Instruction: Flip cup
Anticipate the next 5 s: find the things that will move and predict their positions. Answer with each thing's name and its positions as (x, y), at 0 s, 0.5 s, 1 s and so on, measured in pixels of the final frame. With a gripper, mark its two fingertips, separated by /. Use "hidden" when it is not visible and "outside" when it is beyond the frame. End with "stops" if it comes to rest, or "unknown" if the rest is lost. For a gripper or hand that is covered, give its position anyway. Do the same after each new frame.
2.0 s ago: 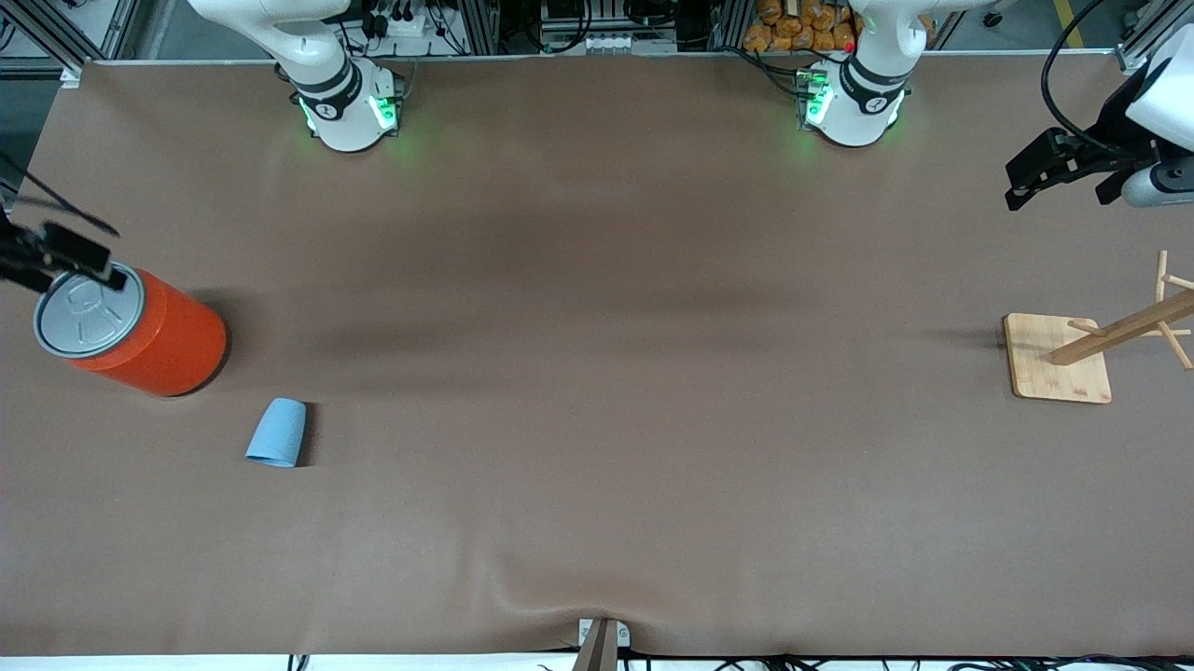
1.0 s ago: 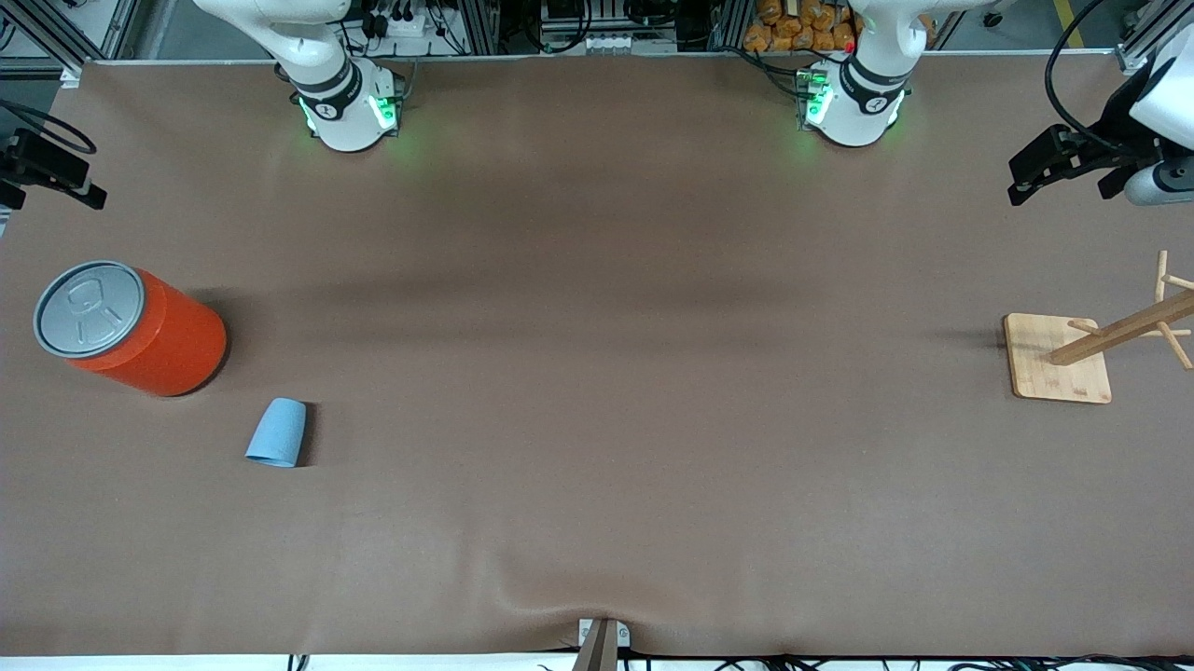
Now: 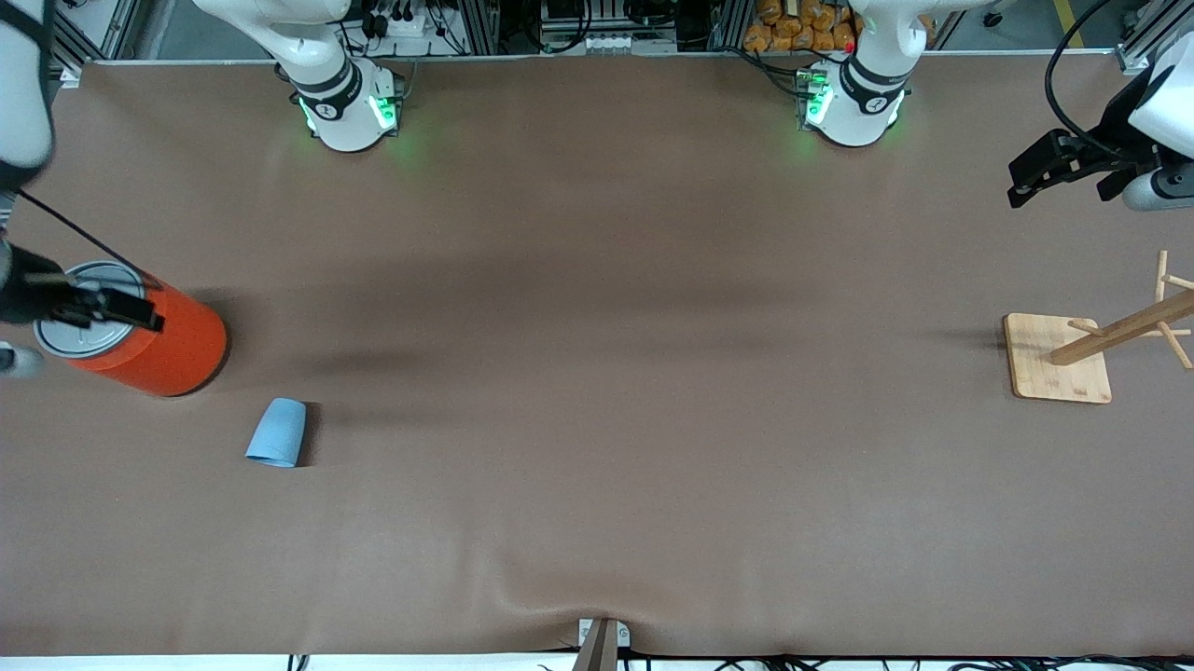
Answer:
light blue cup: (278, 432) (278, 432) (278, 432) (278, 432) (278, 432) (281, 434) (286, 437) (298, 441) (360, 433) (482, 403) (554, 370)
robot's right gripper: (95, 323)/(161, 327) (171, 376)/(227, 380) (212, 407)/(267, 407) (224, 443)/(276, 440) (232, 439)/(282, 433) (256, 435)/(303, 429) (265, 434)/(310, 423) (279, 441)/(312, 418) (328, 439)/(357, 406) (460, 433)/(475, 392) (578, 372)/(578, 334)

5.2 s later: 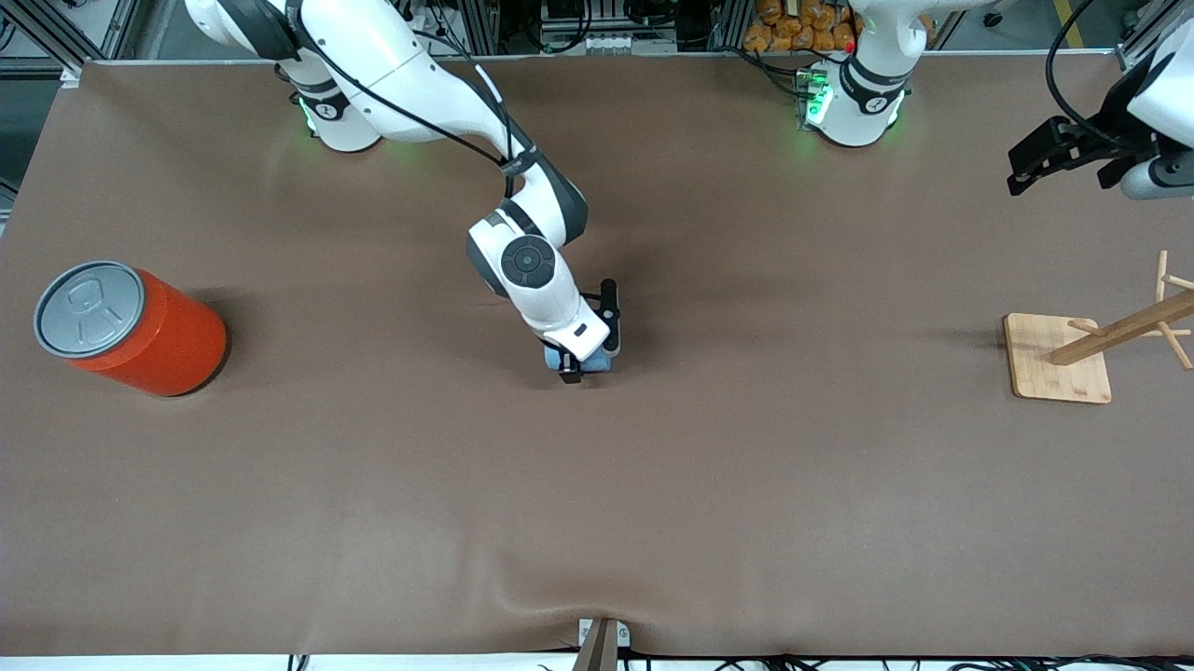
light blue cup: (578, 354) (576, 370) (575, 380) (575, 385) (575, 390) (575, 390) (575, 390) (575, 390) (575, 390) (581, 395) (598, 411)
robot's left gripper: (1014, 189)/(1097, 181) (1019, 178)/(1102, 171) (952, 241)/(1025, 239) (785, 341)/(838, 338) (656, 383)/(697, 374) (628, 385)/(661, 379) (601, 391)/(626, 385) (592, 396)/(610, 395) (585, 393)/(602, 393) (576, 385)/(590, 385) (579, 393)/(581, 393)
robot's right gripper: (578, 373)/(576, 335) (572, 386)/(572, 340) (508, 339)/(525, 285) (433, 327)/(464, 275) (302, 331)/(344, 288) (209, 288)/(263, 254) (91, 258)/(164, 241) (65, 252)/(141, 247) (53, 254)/(129, 254) (40, 232)/(111, 236) (69, 229)/(138, 239)

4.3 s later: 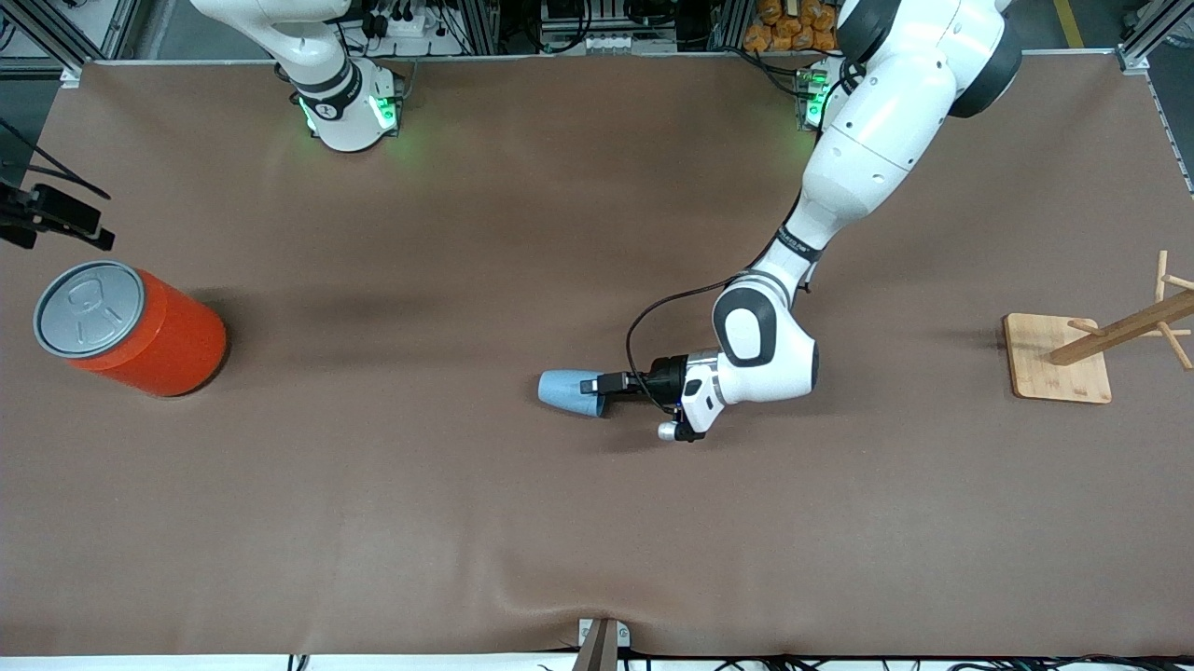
light blue cup: (575, 390) (592, 406) (610, 422) (679, 420) (806, 396) (860, 384) (876, 379) (893, 374) stops
robot's left gripper: (580, 388)/(595, 389) (578, 386)/(584, 387) (593, 410)/(594, 410) (670, 430)/(671, 430) (816, 393)/(819, 393) (887, 378)/(890, 378) (883, 376)/(888, 376) (891, 371)/(933, 367) (973, 334)/(1036, 326) (1022, 272)/(1095, 264) (1024, 245)/(1099, 237)
robot's right gripper: (38, 242)/(110, 244) (58, 230)/(128, 238) (77, 229)/(147, 237) (71, 235)/(141, 244) (93, 247)/(170, 247) (90, 236)/(164, 237) (62, 222)/(128, 228) (60, 216)/(126, 222) (48, 203)/(117, 212) stops

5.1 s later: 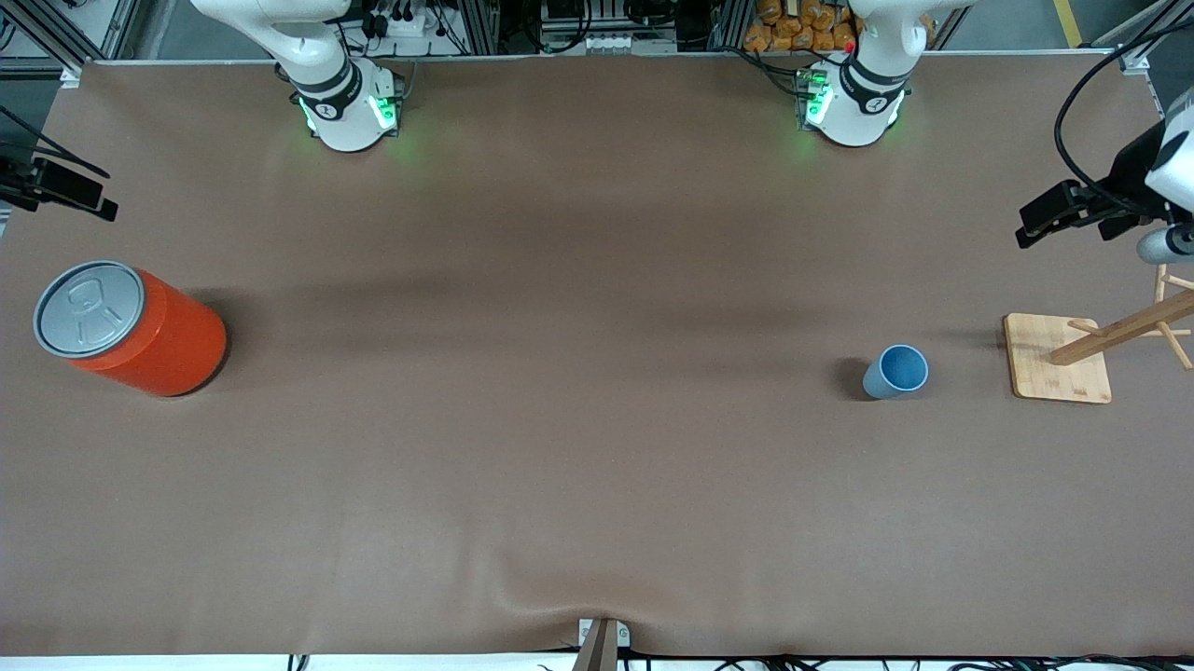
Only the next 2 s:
robot's left gripper: (1023, 241)/(1098, 233) (1029, 238)/(1104, 229) (1028, 235)/(1104, 220) (1034, 222)/(1113, 206) (1037, 208)/(1118, 193)

